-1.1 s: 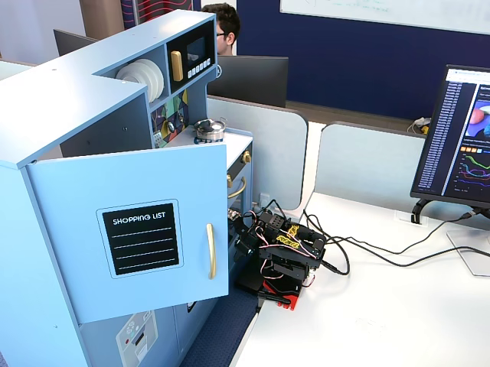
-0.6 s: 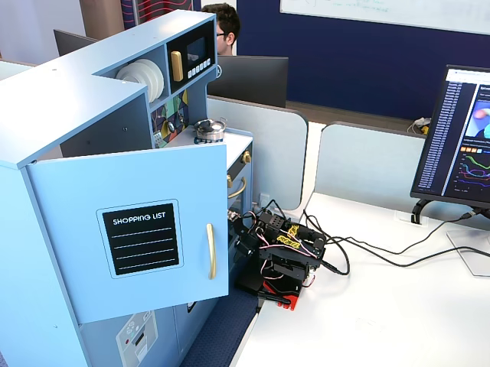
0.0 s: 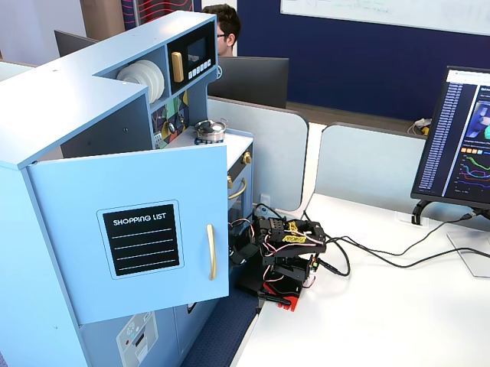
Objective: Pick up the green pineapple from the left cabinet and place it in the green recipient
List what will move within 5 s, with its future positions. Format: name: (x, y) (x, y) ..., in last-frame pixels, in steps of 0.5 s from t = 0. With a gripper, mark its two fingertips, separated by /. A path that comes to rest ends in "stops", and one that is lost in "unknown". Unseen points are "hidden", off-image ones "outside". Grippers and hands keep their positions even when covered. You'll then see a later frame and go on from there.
black robot gripper: (210, 271)/(209, 267) (195, 263)/(193, 254) (180, 255)/(176, 241) (168, 251)/(164, 236) (158, 249)/(155, 236) (148, 247)/(145, 236) (148, 243)/(145, 233) (154, 239)/(151, 229) (180, 212)/(179, 202) (190, 174)/(193, 166) (174, 161)/(179, 152)

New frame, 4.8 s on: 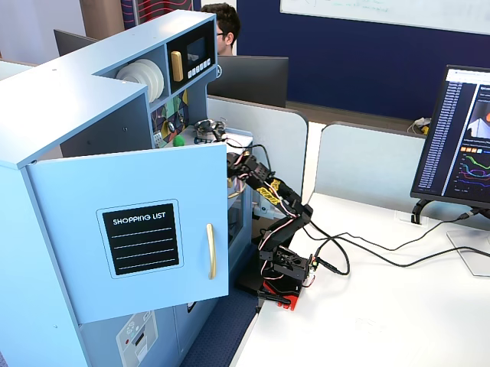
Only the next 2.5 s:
black robot gripper: (178, 158)/(183, 151) (166, 164)/(173, 155) (161, 168)/(170, 156) (173, 163)/(182, 151) (199, 197)/(204, 189) (212, 240)/(214, 236)

